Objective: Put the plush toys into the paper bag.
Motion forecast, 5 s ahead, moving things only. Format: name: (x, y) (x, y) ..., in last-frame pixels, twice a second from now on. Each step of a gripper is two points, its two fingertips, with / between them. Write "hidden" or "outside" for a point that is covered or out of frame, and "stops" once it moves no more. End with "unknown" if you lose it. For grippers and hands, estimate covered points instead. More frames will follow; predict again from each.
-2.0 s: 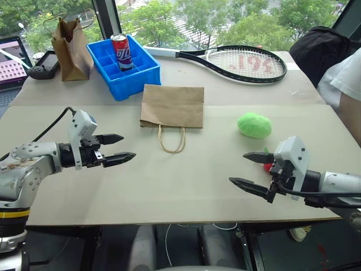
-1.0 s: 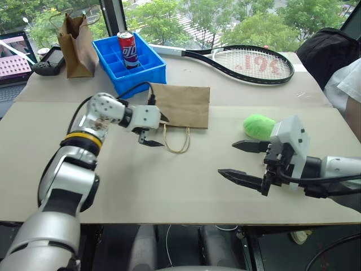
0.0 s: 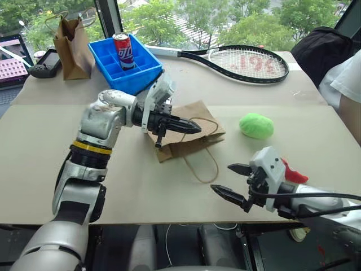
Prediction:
brown paper bag: (185, 131) (190, 140) (193, 141) (191, 126) (188, 121) (190, 120) (196, 126) (198, 128) (197, 130) (173, 131) (170, 139)
red chili plush toy: (284, 169) (284, 169) (284, 169) (284, 169) hidden (284, 169) (284, 169) (259, 139) (225, 139) hidden (201, 130)
left gripper: (201, 131)/(201, 129) (216, 122)/(215, 120) (220, 98)/(219, 96) (209, 61)/(208, 58) (206, 69)/(205, 67) (216, 80)/(215, 78) (222, 98)/(222, 96) (231, 99)/(230, 97) (238, 87)/(237, 85) (241, 88)/(240, 86) (234, 85)/(232, 84)
right gripper: (210, 186)/(227, 167) (199, 170)/(209, 156) (192, 161)/(199, 150) (194, 160)/(199, 151) (195, 142)/(203, 134) (260, 163)/(280, 150) (279, 178)/(294, 167) (260, 150)/(266, 144) (227, 145)/(230, 139) (178, 141)/(180, 137) (199, 138)/(201, 133)

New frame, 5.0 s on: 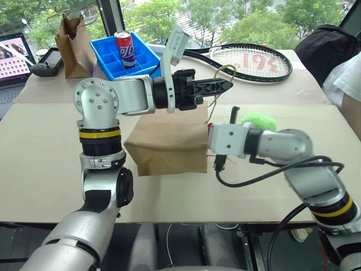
brown paper bag: (170, 139) (170, 139) (163, 139) (157, 131) (149, 128) (152, 130) (149, 138) (151, 139) (153, 137) (155, 135) (162, 122)
red chili plush toy: (201, 130) hidden hidden hidden (162, 137) (169, 137) hidden hidden hidden hidden hidden
round green plush toy: (258, 126) (258, 126) (258, 126) (258, 126) (257, 125) (210, 124) hidden hidden (171, 140) (172, 137) (177, 119)
left gripper: (234, 85)/(232, 84) (233, 91)/(232, 89) (210, 106)/(209, 104) (190, 109)/(188, 107) (190, 102)/(189, 100) (197, 93)/(196, 91) (203, 97)/(202, 95) (202, 97)/(200, 95) (202, 99)/(201, 98) (198, 96)/(197, 94) (181, 78)/(180, 75)
right gripper: (199, 138)/(201, 133) (178, 148)/(180, 143) (176, 147)/(183, 135) (204, 145)/(217, 124) (249, 126)/(261, 119) (205, 125)/(215, 116) (163, 138)/(167, 129) (171, 146)/(179, 128) (202, 152)/(214, 133) (203, 153)/(211, 137) (216, 117)/(219, 112)

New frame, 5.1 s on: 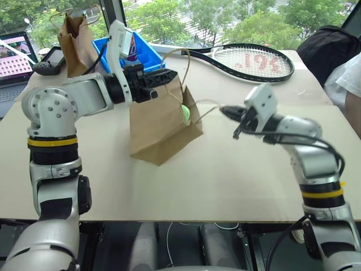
brown paper bag: (163, 120) (190, 111) (193, 119) (193, 119) (193, 119) (190, 118) (190, 118) (197, 124) (208, 144) (202, 156) (202, 156)
round green plush toy: (178, 116) (190, 109) (192, 115) (192, 115) (192, 115) (188, 113) hidden hidden hidden hidden hidden
left gripper: (178, 74)/(177, 72) (175, 59)/(174, 57) (170, 73)/(168, 71) (163, 76)/(156, 70) (183, 143)/(174, 124) (188, 140)/(176, 122) (184, 127)/(176, 117) (177, 123)/(175, 121) (172, 135)/(171, 133) (162, 146)/(161, 140) (126, 146)/(130, 125)
right gripper: (219, 110)/(221, 107) (219, 73)/(222, 71) (223, 94)/(230, 86) (244, 90)/(264, 65) (214, 136)/(215, 134) (194, 135)/(196, 133) (183, 141)/(185, 140) (194, 152)/(195, 150) (249, 169)/(251, 167) (260, 171)/(262, 169) (266, 161)/(267, 160)

